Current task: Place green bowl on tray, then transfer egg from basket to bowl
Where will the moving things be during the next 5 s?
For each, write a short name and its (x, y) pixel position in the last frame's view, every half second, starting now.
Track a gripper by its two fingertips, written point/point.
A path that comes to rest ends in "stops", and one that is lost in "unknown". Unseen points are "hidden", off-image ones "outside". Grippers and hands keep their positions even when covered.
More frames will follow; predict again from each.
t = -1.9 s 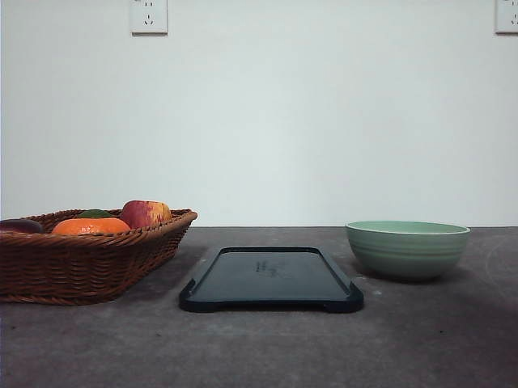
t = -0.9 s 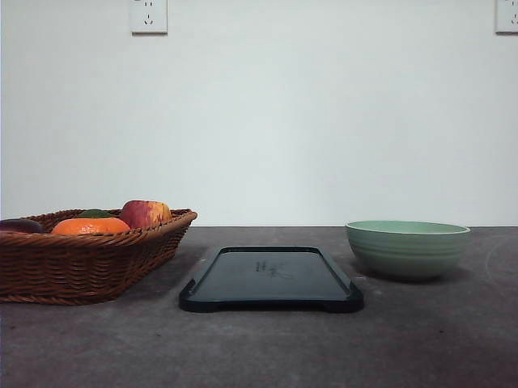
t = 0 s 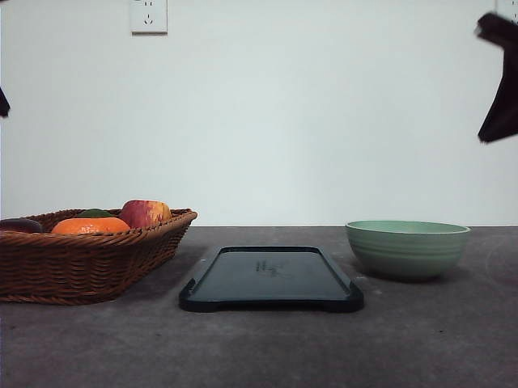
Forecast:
green bowl: (408, 251) (408, 251) (408, 251) (408, 251) (409, 250) (381, 240) (327, 223) (274, 206) (262, 226) (260, 240) (258, 244)
robot's left gripper: (7, 109)/(7, 109) (1, 124)/(33, 112) stops
robot's right gripper: (479, 135)/(480, 136) (463, 152)/(490, 161) (473, 135)/(502, 143) (456, 181)/(484, 186) (454, 233)/(465, 235) (460, 235)/(460, 236) (384, 168)/(384, 168) (307, 177)/(307, 177) (299, 208)/(299, 208) (303, 231)/(303, 231) (301, 198)/(313, 201)

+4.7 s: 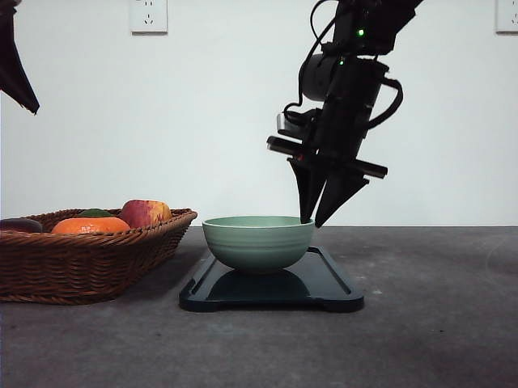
brown egg: hidden hidden hidden hidden hidden hidden hidden hidden hidden (104, 183) (158, 168)
robot's left gripper: (1, 124)/(33, 112) (0, 124)/(32, 112) outside/(30, 116) outside/(30, 116) (19, 127)/(52, 116) (72, 185)/(107, 174) (72, 240)/(108, 233) (78, 249)/(100, 245) (80, 248)/(97, 245) (86, 211)/(102, 207) (169, 155)/(183, 150)
robot's right gripper: (299, 229)/(311, 231) (298, 165)/(310, 168) (336, 155)/(349, 159) (427, 170)/(441, 175) (452, 157)/(466, 161) stops

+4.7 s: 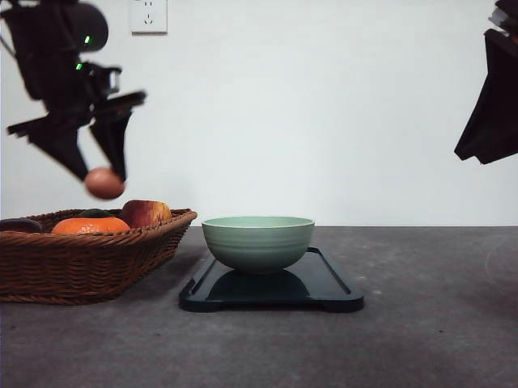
brown egg: (104, 183) (185, 160) (251, 149) (257, 188) (263, 226) (262, 236) (261, 239) (261, 239) hidden hidden hidden
robot's left gripper: (107, 184)/(123, 180) (209, 144)/(222, 139) (256, 159)/(269, 155) (262, 224)/(276, 222) (267, 228)/(280, 226) (267, 238)/(281, 237) (266, 242)/(280, 241) (266, 243)/(280, 242) (260, 251)/(285, 249) (261, 218)/(288, 213) (212, 118)/(239, 108)

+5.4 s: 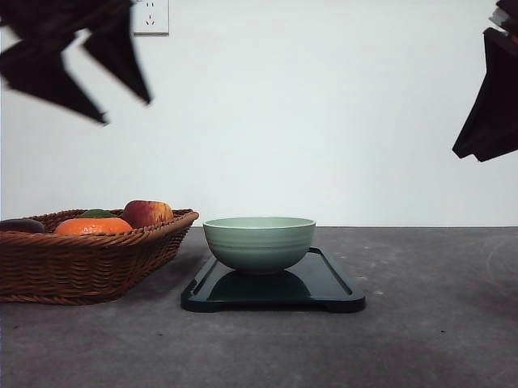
robot's left gripper: (111, 122)/(142, 108) (9, 154)/(49, 137) (23, 142)/(23, 142) (10, 123)/(10, 123) outside outside stops
robot's right gripper: (452, 154)/(466, 158) (448, 153)/(462, 157) (451, 154)/(452, 154) (451, 154)/(452, 154) (451, 154)/(452, 154) (450, 152)/(451, 153) (448, 150)/(449, 150) (479, 134)/(480, 134) outside outside outside

